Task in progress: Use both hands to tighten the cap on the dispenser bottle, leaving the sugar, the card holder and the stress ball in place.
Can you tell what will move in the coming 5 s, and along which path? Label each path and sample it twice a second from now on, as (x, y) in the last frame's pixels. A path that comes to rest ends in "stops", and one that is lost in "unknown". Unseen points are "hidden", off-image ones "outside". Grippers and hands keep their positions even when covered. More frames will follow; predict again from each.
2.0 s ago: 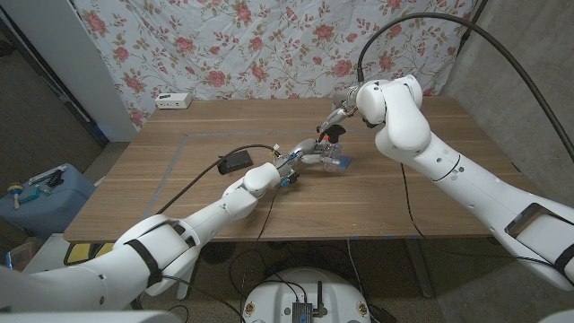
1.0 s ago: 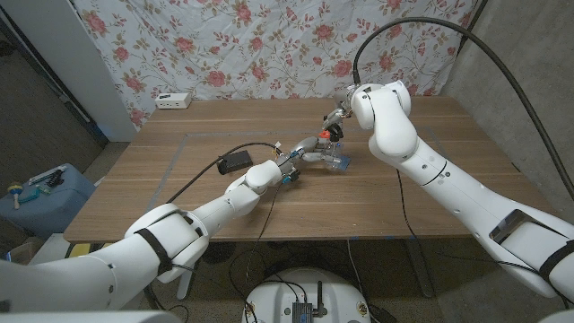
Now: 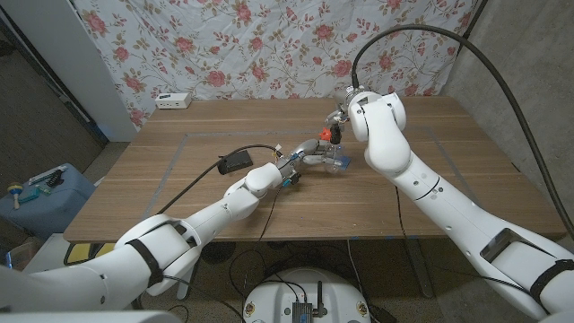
robot's right hand: (334, 127) (334, 125) (337, 120) (341, 114) (344, 114) (343, 116) (341, 116) (341, 118) (340, 121) (337, 123) (338, 127)

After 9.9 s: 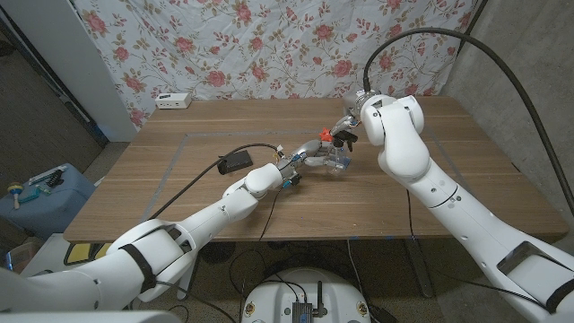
robot's right hand: (341, 133) (342, 133) (343, 132) (343, 132) (339, 131) (338, 123) (343, 115) (348, 112) (349, 111) (346, 114) (341, 116)

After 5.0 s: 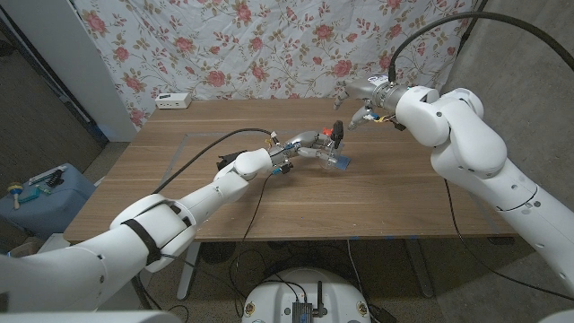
robot's right hand: (341, 116) (338, 120) (337, 124) (338, 126) (339, 128) (339, 130) (341, 132) (341, 133) (339, 134) stops

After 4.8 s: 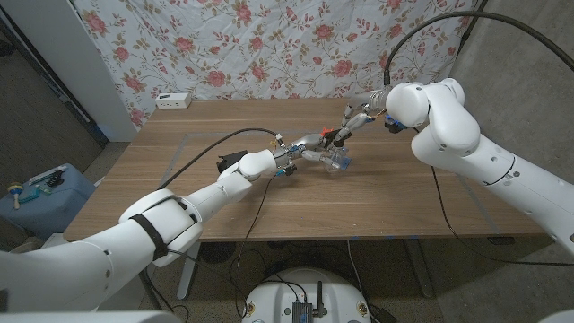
robot's right hand: (336, 137) (335, 137) (333, 138) (335, 134) (336, 132) (337, 132) (338, 133) (340, 135) (339, 136) (335, 132) (337, 124)

